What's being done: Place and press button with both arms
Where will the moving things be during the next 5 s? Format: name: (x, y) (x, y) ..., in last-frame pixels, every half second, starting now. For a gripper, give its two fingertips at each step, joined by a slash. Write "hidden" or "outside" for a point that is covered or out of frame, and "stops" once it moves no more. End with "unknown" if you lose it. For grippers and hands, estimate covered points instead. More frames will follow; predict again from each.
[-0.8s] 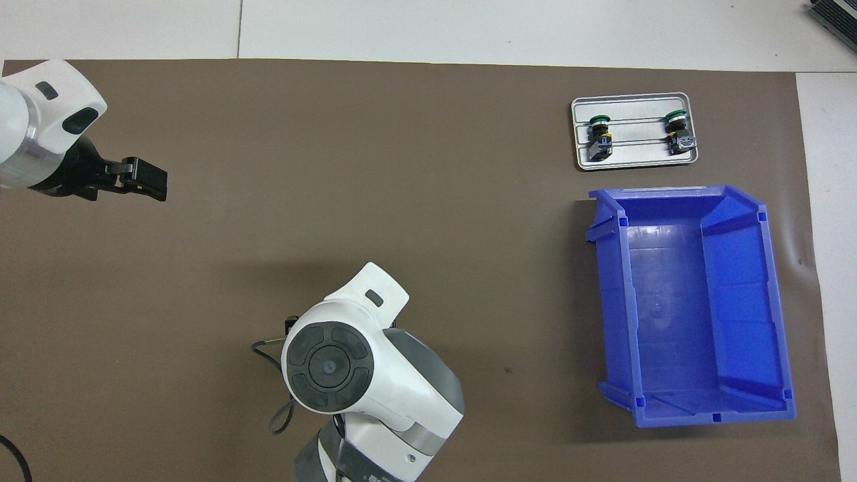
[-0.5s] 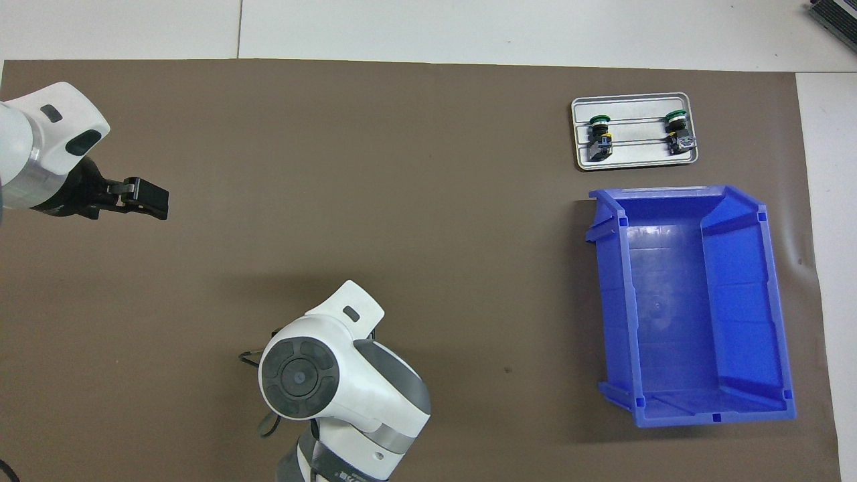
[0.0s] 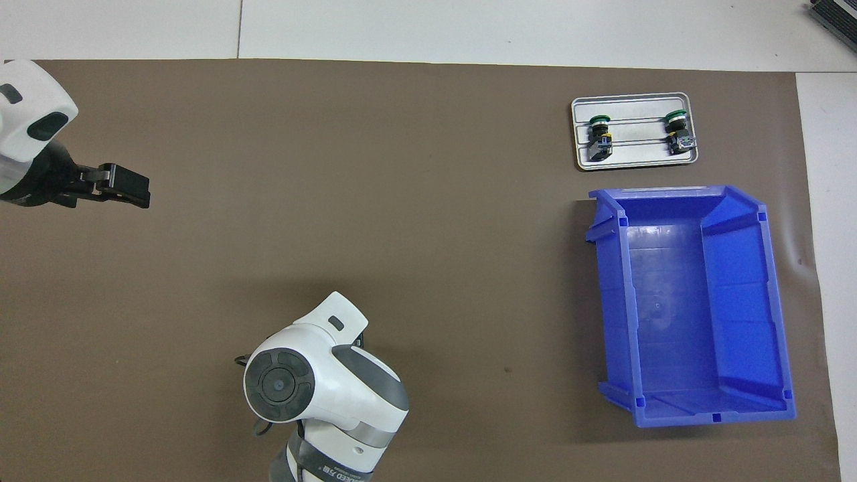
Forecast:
green-capped push button: hidden hidden hidden hidden hidden (568, 216) (587, 216) (624, 217) (661, 218) (665, 224) (659, 231)
robot's right gripper: (346, 333)/(302, 335) (340, 336)/(302, 337) (331, 336)/(309, 337) (336, 304)/(312, 304) (416, 267)/(391, 270) (520, 237)/(497, 247) (629, 205)/(612, 222) (700, 202)/(691, 223) (681, 208)/(676, 228) (664, 226)/(662, 246) (661, 222)/(657, 253)

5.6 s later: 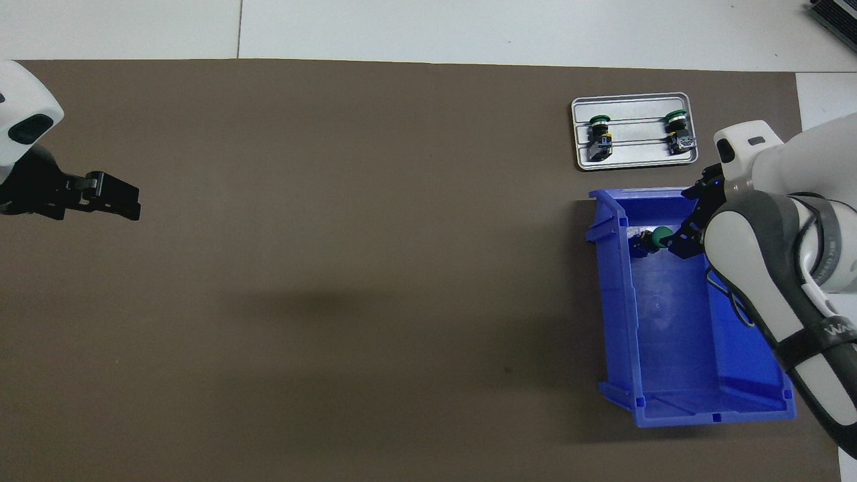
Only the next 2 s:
robot's right gripper: (684, 198)/(664, 242) (693, 179)/(649, 212) (733, 183)/(669, 189) (798, 187)/(723, 186) (809, 222)/(732, 219)

